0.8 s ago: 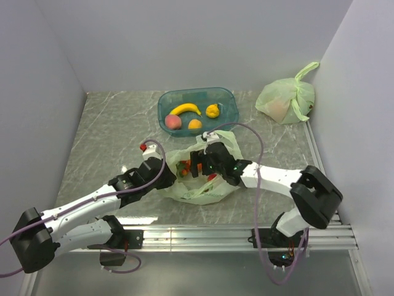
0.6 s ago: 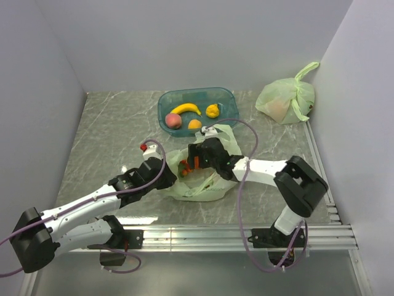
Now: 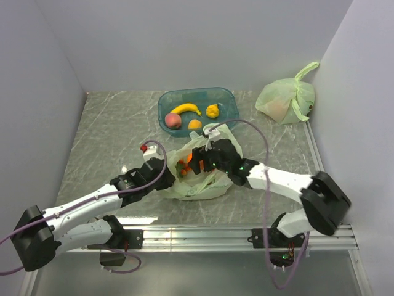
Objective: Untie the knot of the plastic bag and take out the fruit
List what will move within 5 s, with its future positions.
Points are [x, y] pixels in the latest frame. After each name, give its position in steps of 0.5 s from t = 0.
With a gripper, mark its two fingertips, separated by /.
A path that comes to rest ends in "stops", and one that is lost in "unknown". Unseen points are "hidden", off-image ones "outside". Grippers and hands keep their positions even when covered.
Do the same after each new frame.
large orange: [195, 161] [202, 114] [200, 110] [202, 116] [197, 116] [194, 114] [196, 115] stops
red berry bunch with leaves: [182, 168] [183, 169] [183, 169] [184, 170] [182, 173] hidden [179, 173] [193, 162] [193, 103] [187, 109] [187, 110]
small round yellow-orange fruit: [195, 126] [195, 126] [195, 126] [189, 126] stops
robot's left gripper: [171, 178]/[174, 178] [169, 179]/[172, 178] [169, 182]/[172, 181] [168, 186]/[171, 185] [166, 190]/[169, 190] [167, 191]/[170, 191] [165, 191]/[169, 190] [162, 185]/[165, 184] [165, 189]/[168, 189] [166, 187]/[169, 186] [165, 185]/[168, 184]
robot's right gripper: [189, 163]/[203, 157] [195, 118]/[212, 112] [191, 105]/[209, 104] [192, 133]/[206, 127] [183, 185]/[193, 175] [174, 175]/[187, 167] [185, 175]/[189, 172] [195, 164]/[199, 160] [194, 91]/[199, 90] [191, 114]/[204, 110] [198, 168]/[208, 164]

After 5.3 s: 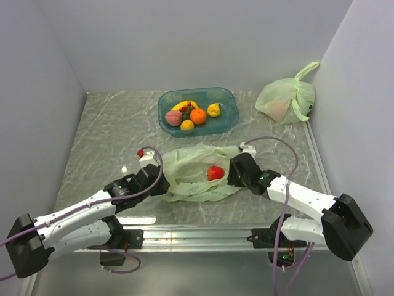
open light green plastic bag: [200, 173] [193, 170] [192, 168] [194, 168] [195, 168] [196, 168] [195, 168] [182, 168] [144, 156] [121, 154] [115, 156]
red apple: [215, 173] [207, 172] [204, 171] hidden hidden [210, 115] [209, 112] [221, 118] [224, 117] stops
robot's left gripper: [165, 184]/[169, 184] [167, 185]/[171, 185] [167, 186]/[170, 186] [166, 186]/[169, 185] [166, 185]/[169, 185] [163, 187]/[166, 186] [160, 186]/[162, 186] [144, 183]/[146, 182] [103, 160]/[106, 158] [70, 161]/[90, 146] [59, 166]/[82, 152]
robot's right gripper: [228, 178]/[237, 178] [215, 181]/[225, 180] [198, 167]/[212, 160] [198, 178]/[213, 170] [199, 173]/[211, 167] [199, 140]/[212, 135] [201, 101]/[216, 101] [211, 104]/[228, 105] [239, 125]/[258, 126] [261, 136]/[281, 139] [279, 148]/[300, 153]

